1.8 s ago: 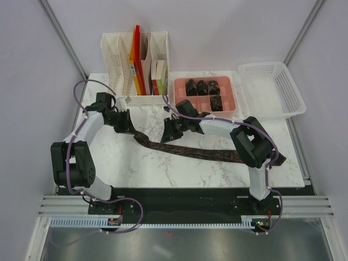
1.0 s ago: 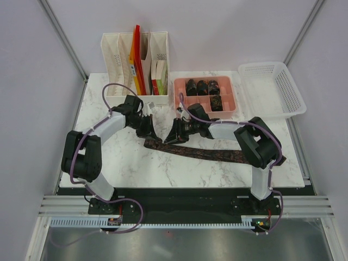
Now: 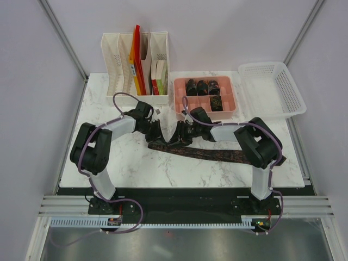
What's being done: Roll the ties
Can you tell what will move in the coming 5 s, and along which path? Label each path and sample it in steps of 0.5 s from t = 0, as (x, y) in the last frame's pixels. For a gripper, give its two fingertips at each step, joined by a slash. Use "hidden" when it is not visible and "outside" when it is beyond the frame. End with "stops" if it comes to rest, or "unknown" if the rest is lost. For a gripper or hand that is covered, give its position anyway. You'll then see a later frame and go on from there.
robot's left gripper: (166, 144)/(166, 144) (167, 144)/(167, 144) (167, 144)/(168, 143) (159, 138)/(162, 136) (153, 130)/(159, 142) (160, 137)/(158, 151) (162, 144)/(160, 152) (162, 146)/(161, 151) (162, 145)/(161, 150) (160, 141)/(159, 151) (143, 135)/(151, 138)

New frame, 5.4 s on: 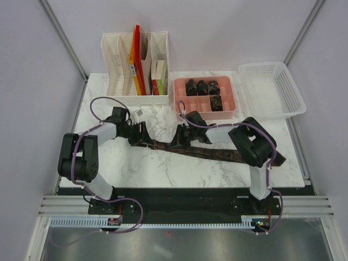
robot's left gripper: (147, 145)/(153, 143) (152, 143)/(152, 143) (162, 144)/(162, 144) (166, 145)/(166, 145) (166, 145)/(166, 145) (166, 145)/(166, 145) (166, 145)/(166, 145) (167, 145)/(167, 145) (161, 142)/(170, 142) (157, 130)/(160, 146) (164, 135)/(161, 149)
robot's right gripper: (170, 147)/(170, 147) (169, 147)/(169, 147) (169, 147)/(169, 147) (168, 146)/(169, 147) (168, 144)/(171, 145) (167, 142)/(171, 144) (167, 140)/(171, 144) (168, 142)/(169, 143) stops

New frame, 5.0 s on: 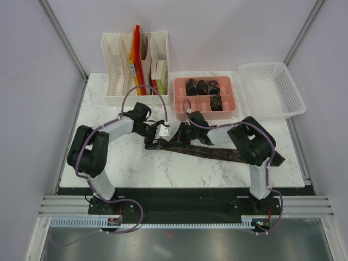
robot's left gripper: (164, 135)/(161, 149) (165, 140)/(163, 147) (165, 142)/(164, 146) (165, 143)/(164, 146) (165, 143)/(164, 146) (162, 144)/(162, 150) (159, 140)/(159, 153) (163, 144)/(162, 150) (168, 146)/(167, 151) (170, 147)/(170, 151) (170, 147)/(170, 151)
robot's right gripper: (170, 143)/(170, 143) (170, 142)/(170, 142) (167, 140)/(172, 142) (166, 138)/(174, 143) (167, 143)/(171, 145) (168, 146)/(168, 146) (170, 147)/(170, 147) (170, 147)/(170, 147) (166, 151)/(166, 151) (172, 146)/(174, 147) (171, 143)/(175, 144)

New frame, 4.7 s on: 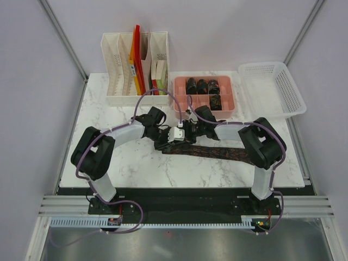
robot's left gripper: (170, 147)/(170, 151) (170, 147)/(170, 151) (170, 147)/(170, 151) (168, 143)/(168, 154) (164, 141)/(165, 154) (166, 145)/(166, 150) (169, 147)/(169, 151) (170, 148)/(170, 152) (171, 148)/(171, 152) (172, 149)/(171, 152) (169, 145)/(168, 157)
robot's right gripper: (173, 144)/(175, 145) (171, 143)/(174, 145) (169, 148)/(172, 149) (172, 148)/(172, 148) (173, 148)/(173, 148) (172, 148)/(172, 148) (172, 149)/(172, 149) (175, 144)/(178, 146) (174, 144)/(179, 146) (175, 148)/(175, 148) (181, 151)/(181, 151)

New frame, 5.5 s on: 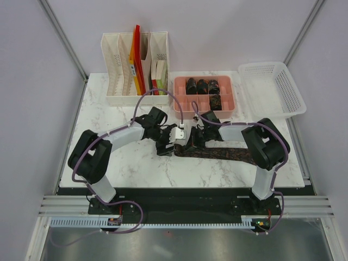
dark patterned tie: (225, 153) (224, 153) (223, 152) (223, 152) (223, 152) (223, 152) (223, 152) (223, 152) (223, 152) (222, 151) (213, 146)
robot's left gripper: (173, 141)/(172, 155) (176, 146)/(176, 152) (176, 148)/(176, 151) (176, 150)/(176, 153) (177, 150)/(177, 153) (177, 150)/(177, 153) (177, 149)/(176, 154) (174, 145)/(174, 156) (175, 144)/(177, 157) (175, 148)/(175, 151) (164, 147)/(164, 151)
robot's right gripper: (184, 151)/(184, 151) (180, 151)/(180, 151) (177, 151)/(177, 151) (180, 150)/(182, 151) (182, 144)/(186, 145) (180, 146)/(184, 148) (179, 148)/(179, 148) (183, 148)/(183, 148) (185, 148)/(185, 148) (181, 146)/(181, 146) (171, 144)/(171, 144)

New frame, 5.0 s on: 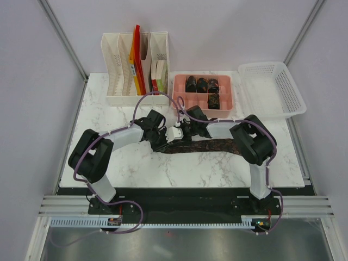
dark patterned tie: (213, 146) (213, 147) (213, 147) (214, 147) (214, 147) (213, 147) (211, 148) (208, 150) stops
robot's right gripper: (171, 144)/(171, 144) (172, 146)/(172, 146) (173, 146)/(173, 146) (174, 146)/(174, 146) (198, 121)/(202, 120) (211, 132)/(214, 126) (216, 142)/(217, 139) (219, 152)/(220, 148) (227, 153)/(228, 147) (235, 164)/(236, 159) (236, 158)/(236, 158)

